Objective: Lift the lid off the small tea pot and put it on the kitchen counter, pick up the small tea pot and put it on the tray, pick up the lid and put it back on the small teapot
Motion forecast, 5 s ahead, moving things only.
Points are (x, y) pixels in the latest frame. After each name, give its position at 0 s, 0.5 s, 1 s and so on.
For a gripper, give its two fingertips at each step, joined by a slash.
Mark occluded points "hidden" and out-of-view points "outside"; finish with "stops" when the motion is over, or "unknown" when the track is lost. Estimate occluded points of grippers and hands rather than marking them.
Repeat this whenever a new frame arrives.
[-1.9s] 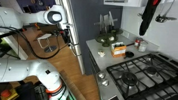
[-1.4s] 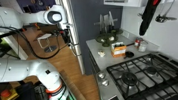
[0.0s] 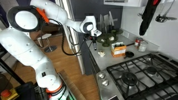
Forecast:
small white teapot lid: (102, 52) (102, 52) (102, 52) (102, 52) (102, 52) (102, 52) (102, 52) (103, 52) (108, 53) (111, 57) (112, 61)
gripper: (96, 50)/(95, 46) (99, 51)/(98, 48) (101, 54)/(101, 50) (102, 54)/(102, 50) (102, 55)/(101, 51) (103, 55)/(102, 51) (103, 55)/(102, 52) (103, 53)/(103, 50) (108, 54)/(108, 51) (111, 59)/(111, 56) (110, 61)/(110, 56)

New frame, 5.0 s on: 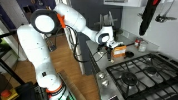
small white teapot: (102, 54) (102, 54) (102, 54) (102, 54) (102, 53) (101, 50) (100, 47) (98, 42) (97, 36) (99, 36) (101, 37)
gripper: (110, 61)/(110, 56) (105, 57)/(106, 52) (101, 55)/(102, 51) (102, 57)/(102, 52) (103, 56)/(102, 53) (103, 56)/(102, 53) (103, 52)/(102, 49) (99, 43)/(98, 41) (98, 37)/(96, 35) (102, 38)/(100, 36) (103, 39)/(101, 37)

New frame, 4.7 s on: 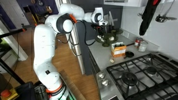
gripper: (102, 38)/(101, 37) (103, 39)/(101, 38) (103, 39)/(101, 38) (103, 36)/(101, 34) (105, 36)/(102, 32) (108, 47)/(108, 42) (109, 54)/(110, 48) (110, 55)/(111, 50) (112, 59)/(112, 54) (113, 62)/(112, 56) (113, 63)/(112, 59)

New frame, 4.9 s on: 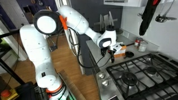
small white teapot lid: (112, 61) (108, 54) (105, 47) (102, 41) (101, 38) (101, 36) (101, 34) (102, 34) (102, 35) (102, 36) (102, 37)
gripper: (113, 63)/(112, 58) (112, 61)/(111, 58) (109, 52)/(107, 49) (103, 42)/(101, 40) (103, 41)/(101, 39) (101, 36)/(98, 34) (103, 34)/(99, 33) (104, 35)/(101, 34) (104, 36)/(101, 35) (104, 36)/(101, 35) (105, 34)/(100, 33)

